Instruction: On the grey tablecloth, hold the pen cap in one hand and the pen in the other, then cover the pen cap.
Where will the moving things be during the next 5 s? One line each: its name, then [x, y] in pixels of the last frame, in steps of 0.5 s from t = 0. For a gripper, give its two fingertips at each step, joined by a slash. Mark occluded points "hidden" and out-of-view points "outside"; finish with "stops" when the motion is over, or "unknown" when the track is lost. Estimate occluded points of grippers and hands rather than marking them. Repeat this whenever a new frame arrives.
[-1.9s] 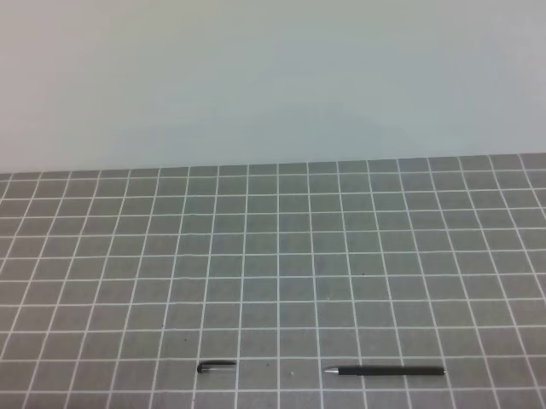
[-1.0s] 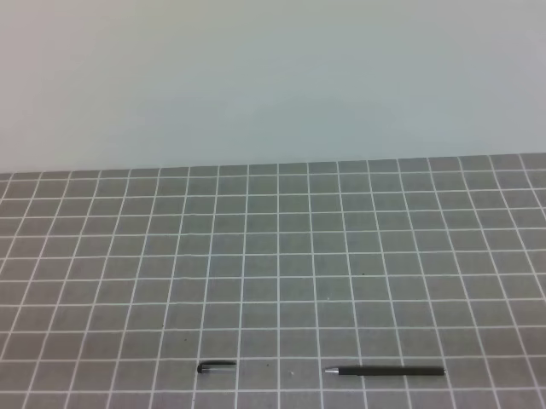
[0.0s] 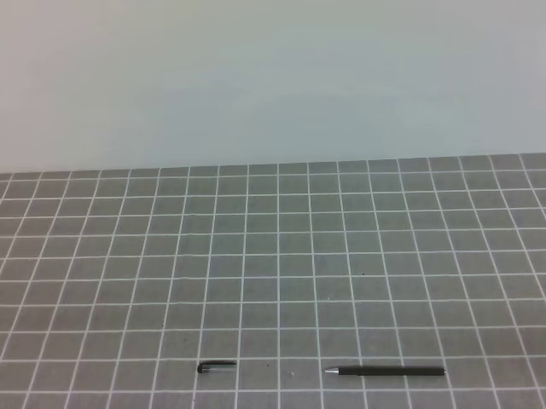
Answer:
black pen: [386, 371] [386, 371] [386, 371] [386, 371] [386, 371] [386, 371] [386, 371] [386, 371] [390, 364] [401, 357] [408, 359]
left gripper: outside outside outside [7, 343]/[24, 402] [9, 343]/[26, 403] [9, 341]/[26, 402] [9, 340]/[26, 401] [9, 340]/[26, 401] [9, 340]/[26, 401] [9, 333]/[25, 396] [65, 334]/[60, 399]
right gripper: outside outside outside [510, 286]/[517, 297] [455, 317]/[459, 329] [433, 347]/[432, 362] [434, 358]/[432, 376] [431, 362]/[432, 381] [433, 362]/[436, 380] [446, 357]/[449, 373] [453, 359]/[456, 374]

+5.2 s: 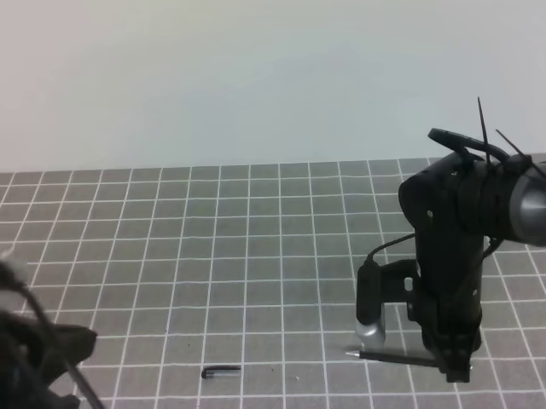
black pen: [409, 360] [396, 376] [400, 369] [404, 363] [408, 356] [396, 360] [362, 374] [312, 403] [289, 407] stops
pen cap with black clip: [221, 371] [221, 371] [221, 371] [220, 371] [220, 371] [214, 348] hidden [201, 346] [217, 347] [239, 364] [254, 377]
left gripper: [93, 336]/[78, 401] [177, 294]/[197, 332] [187, 316]/[200, 348] [197, 339]/[202, 364] [207, 361]/[205, 379] [202, 340]/[199, 354] [187, 313]/[184, 325] [189, 330]/[186, 340] [203, 330]/[198, 340] [228, 345]/[223, 356] [245, 356]/[240, 367]
right gripper: [455, 360]/[457, 376] [440, 383]/[438, 392] [442, 377]/[440, 387] [445, 371]/[442, 382] [447, 365]/[444, 377] [435, 373]/[432, 384] [421, 379]/[417, 389] outside outside outside outside

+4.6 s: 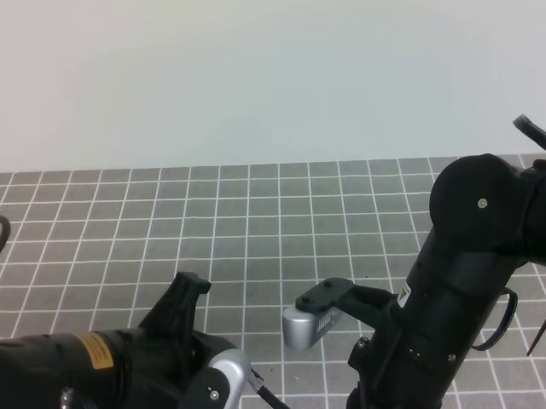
black pen: [286, 407] [287, 407] [288, 407] [287, 407] hidden hidden hidden [320, 314] [317, 316] stops
pen cap with black clip: [243, 368] [257, 379] [268, 389] [268, 391] hidden hidden hidden [316, 270] hidden hidden [312, 280]
left gripper: [234, 349]/[229, 360] [247, 358]/[242, 369] [258, 366]/[253, 376] [258, 368]/[253, 378] [275, 380]/[270, 390] [239, 336]/[231, 346] [204, 291]/[192, 302] [169, 247]/[154, 257] [168, 247]/[154, 258] [142, 233]/[128, 243] [81, 237]/[75, 243]
right gripper: outside outside outside outside outside outside outside [317, 348]/[328, 353] [307, 334]/[328, 336] [333, 300]/[358, 309] [380, 261]/[404, 283]

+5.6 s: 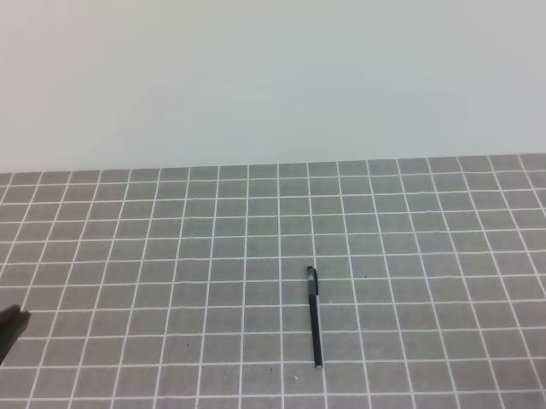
left gripper: [17, 308]/[28, 316] [15, 317]/[26, 324] [15, 320]/[26, 327] [15, 321]/[26, 327] [16, 322]/[27, 328] [16, 322]/[27, 328] [13, 323]/[24, 330] [8, 327]/[19, 334] [3, 330]/[14, 337] outside outside

